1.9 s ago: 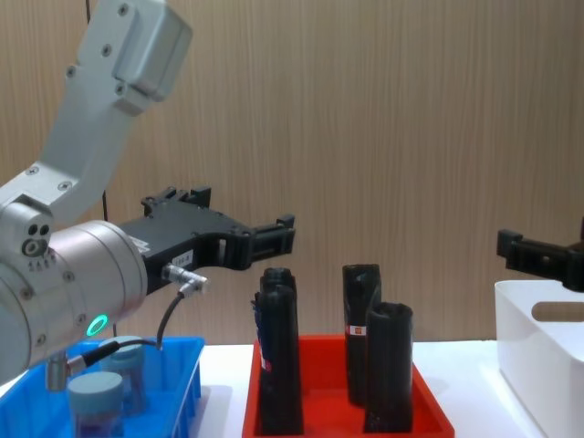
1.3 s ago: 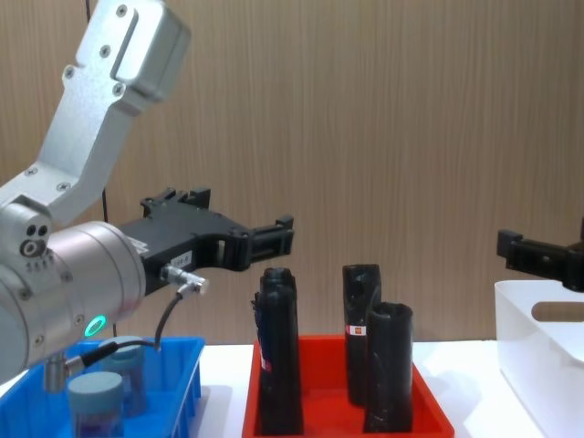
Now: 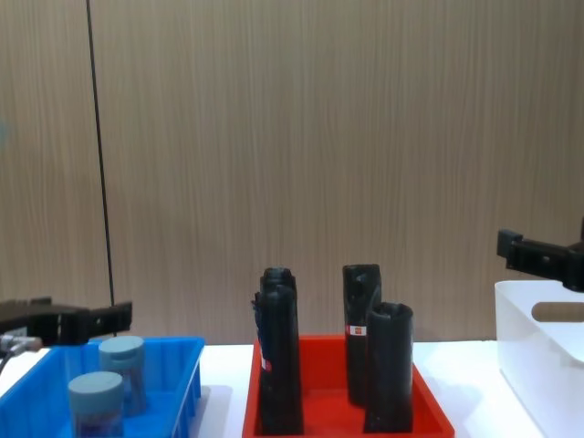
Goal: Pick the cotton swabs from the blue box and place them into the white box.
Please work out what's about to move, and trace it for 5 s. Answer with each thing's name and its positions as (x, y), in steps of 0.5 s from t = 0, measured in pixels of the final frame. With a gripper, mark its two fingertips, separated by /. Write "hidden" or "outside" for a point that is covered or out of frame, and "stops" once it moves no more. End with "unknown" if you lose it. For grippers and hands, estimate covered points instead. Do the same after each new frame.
clear swab jar with light blue lid: (97, 421) (97, 421) (97, 421) (97, 421) (98, 420) (100, 416) (102, 390) (109, 326) (140, 266) (184, 229) (233, 214)
left gripper: (125, 316)/(45, 308) (112, 354)/(36, 351) (114, 375)/(41, 372) (115, 384)/(57, 380) (117, 389)/(77, 383) (121, 388)/(88, 382) (123, 365)/(89, 359) (130, 303)/(92, 295) (158, 246)/(111, 235) (194, 207)/(150, 197) (233, 188)/(191, 183)

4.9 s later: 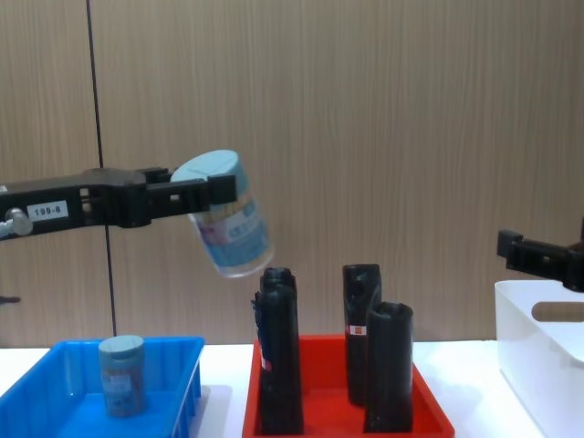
clear swab jar with light blue lid: (224, 214) (268, 214) (273, 223) (271, 225) stops
left gripper: (226, 189)/(182, 183) (260, 186)/(223, 182) (262, 193)/(224, 190) stops
right gripper: (505, 243)/(582, 228) (505, 243)/(582, 228) (504, 243)/(582, 228) (489, 245)/(568, 226) (460, 251)/(528, 222) (418, 266)/(469, 226) (359, 287)/(401, 240) (338, 282)/(376, 234) (316, 284)/(353, 235) (292, 285)/(330, 236) (268, 279)/(310, 230)

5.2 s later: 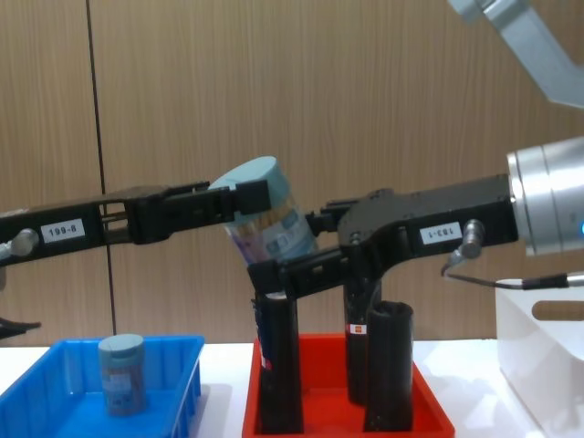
clear swab jar with light blue lid: (269, 227) (262, 230) (253, 231) (303, 223) (353, 214) (402, 206) (469, 222) (536, 239) (577, 248) hidden hidden
left gripper: (259, 195)/(222, 193) (259, 195)/(222, 193) (260, 196)/(224, 193) (260, 197)/(226, 191) (261, 197)/(228, 190) (261, 198)/(231, 188) (261, 198)/(231, 188) (261, 198)/(231, 188) (261, 198)/(231, 188) (261, 198)/(231, 188) (275, 213)/(236, 200)
right gripper: (258, 276)/(302, 227) (247, 272)/(292, 227) (243, 266)/(277, 231) (292, 254)/(325, 224) (342, 243)/(372, 217) (391, 232)/(419, 211) (458, 245)/(482, 228) (525, 258)/(546, 245) (567, 270)/(582, 259) (571, 281)/(582, 272) (560, 287)/(582, 276)

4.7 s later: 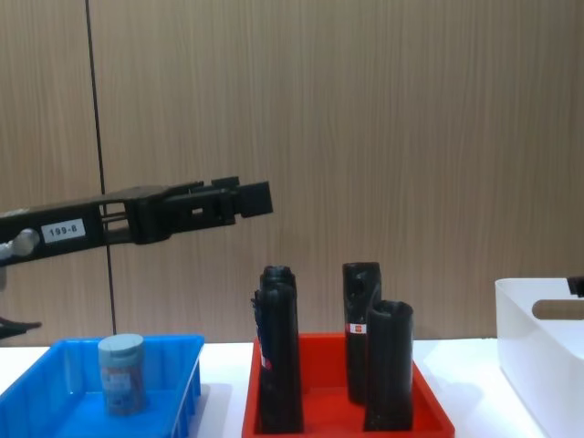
left gripper: (261, 198)/(231, 188) (284, 224)/(240, 209) (302, 245)/(245, 224) (309, 255)/(243, 230) (307, 251)/(233, 224) (297, 236)/(216, 209) (290, 228)/(207, 198) stops
right gripper: (573, 286)/(582, 276) (552, 288)/(582, 276) (531, 287)/(582, 272) (514, 278)/(582, 260) (506, 256)/(582, 241) (505, 245)/(582, 230) (505, 242)/(582, 227) (494, 253)/(576, 237) (464, 284)/(539, 266) (418, 320)/(489, 300) (393, 334)/(458, 314)

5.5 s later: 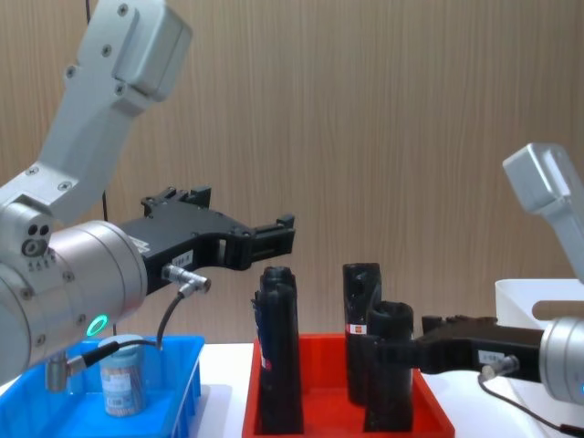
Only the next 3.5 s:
black roll of trash bags: (389, 385) (390, 384) (387, 376) (385, 337) (425, 255) (510, 195) (573, 197) hidden
right gripper: (369, 347)/(429, 327) (368, 339)/(411, 324) (366, 325)/(402, 312) (375, 281)/(406, 268) (422, 204)/(450, 191) (506, 150)/(532, 137) outside outside

